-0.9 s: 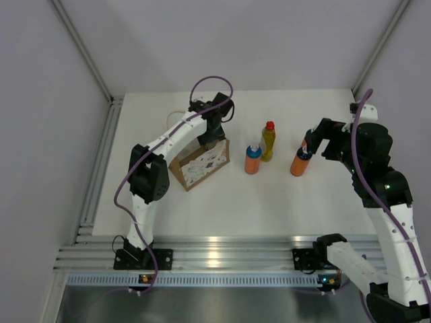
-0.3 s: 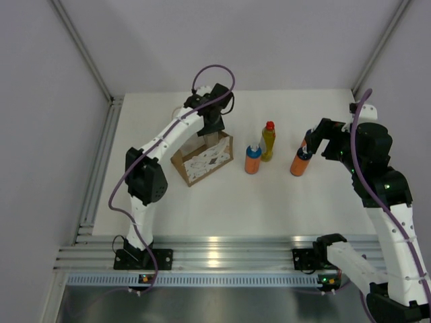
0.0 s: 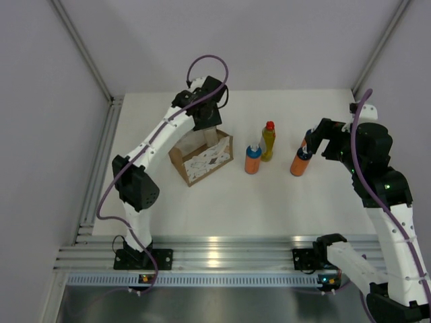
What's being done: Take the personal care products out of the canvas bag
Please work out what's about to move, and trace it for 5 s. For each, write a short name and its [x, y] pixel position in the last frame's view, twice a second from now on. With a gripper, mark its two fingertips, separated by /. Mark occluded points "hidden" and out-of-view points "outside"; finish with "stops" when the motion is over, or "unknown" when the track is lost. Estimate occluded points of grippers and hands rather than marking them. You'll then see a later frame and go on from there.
clear bottle with dark cap: [210, 135] [201, 121] [207, 116] [249, 158] [260, 176] [267, 186] stops
robot's left gripper: [201, 127]/[213, 124] [190, 114]/[203, 108] [193, 113]/[205, 105] [234, 152]/[247, 151] [255, 181]/[269, 187] [267, 182]/[279, 189] [262, 177]/[274, 183] [259, 157]/[283, 166] [158, 123]/[186, 116] [110, 166]/[139, 153] [110, 175]/[139, 162]
robot's right gripper: [308, 136]/[334, 140] [308, 136]/[334, 140] [309, 135]/[335, 138] [311, 133]/[337, 137] [317, 130]/[345, 135] [336, 128]/[367, 136] [349, 128]/[382, 138] [344, 129]/[378, 137] [332, 143]/[366, 146] [337, 158]/[372, 162] [338, 159]/[373, 164]

